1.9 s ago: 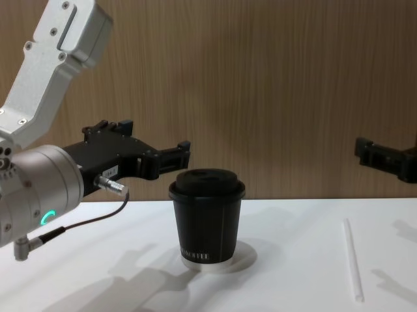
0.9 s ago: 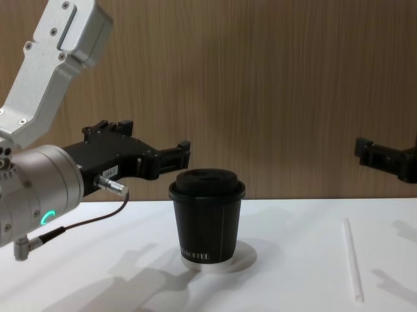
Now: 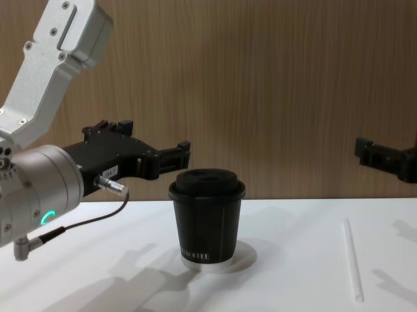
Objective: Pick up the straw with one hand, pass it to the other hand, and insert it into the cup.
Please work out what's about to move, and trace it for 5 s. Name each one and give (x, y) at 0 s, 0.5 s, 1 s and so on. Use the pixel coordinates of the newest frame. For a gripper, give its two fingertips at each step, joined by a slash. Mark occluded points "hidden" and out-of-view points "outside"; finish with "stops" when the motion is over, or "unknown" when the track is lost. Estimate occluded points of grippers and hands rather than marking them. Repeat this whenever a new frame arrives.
right gripper: (358, 147)/(416, 142) (358, 147)/(416, 142) (356, 159)/(416, 148) (349, 196)/(405, 185) (338, 229)/(392, 219) (330, 247)/(384, 237) (331, 255)/(384, 243) (334, 258)/(387, 246) (337, 261)/(389, 248) (339, 266)/(392, 252) (342, 268)/(383, 257)

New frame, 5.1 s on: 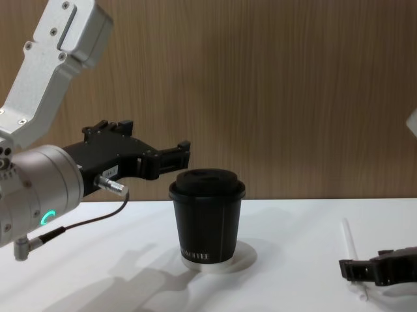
white straw: (354, 259) (358, 259) (362, 259) (351, 255) (358, 252) (363, 208) (348, 154) (328, 101) (309, 48) (289, 44) (270, 42)
right gripper: (342, 268)/(381, 258) (347, 269)/(373, 261) (353, 269)/(373, 262) (366, 267)/(375, 264) (378, 264)/(383, 262) (382, 221)/(387, 219) (362, 164)/(367, 163) (337, 105)/(341, 106) (311, 47)/(315, 49) (291, 43)/(295, 46) (272, 41)/(277, 44)

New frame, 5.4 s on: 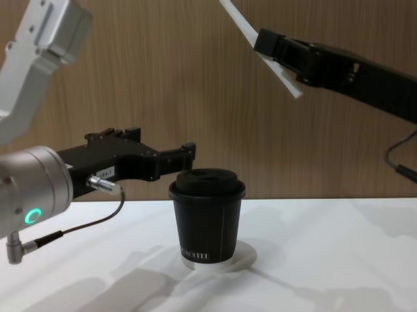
left gripper: (137, 135)/(192, 151) (142, 117)/(194, 127) (143, 83)/(190, 83) (145, 45)/(186, 31) (172, 31)/(203, 1) (185, 14)/(213, 0) (192, 4)/(220, 0) (199, 0)/(222, 0) (203, 0)/(217, 0) (203, 0)/(209, 0) (197, 0)/(201, 0)

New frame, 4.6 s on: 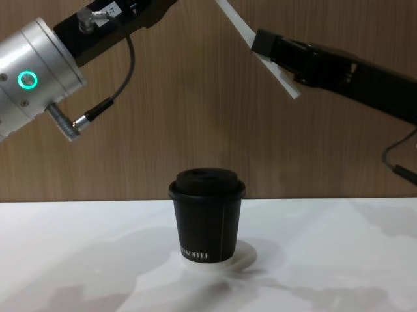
white straw: (252, 40) (247, 38) (232, 44) (217, 49) (198, 56) (191, 62) (188, 69) (184, 78) (184, 85) (187, 91) (191, 120)
left gripper: (203, 0)/(208, 0) (195, 0)/(199, 0) (186, 0)/(190, 0) (181, 0)/(185, 0) (184, 1)/(190, 0) (189, 11)/(195, 10) (191, 28)/(196, 28) (189, 49)/(195, 49) (189, 58)/(194, 58) (190, 63)/(197, 63) (188, 79)/(204, 80)
right gripper: (255, 40)/(259, 42) (253, 39)/(259, 42) (240, 37)/(264, 40) (232, 35)/(270, 40) stops

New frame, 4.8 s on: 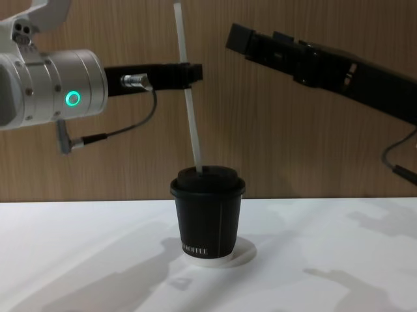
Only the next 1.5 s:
white straw: (190, 102) (194, 144) (197, 166) (197, 166)
left gripper: (192, 72)/(200, 72) (181, 87)/(210, 88) (161, 87)/(212, 88) (142, 77)/(194, 79)

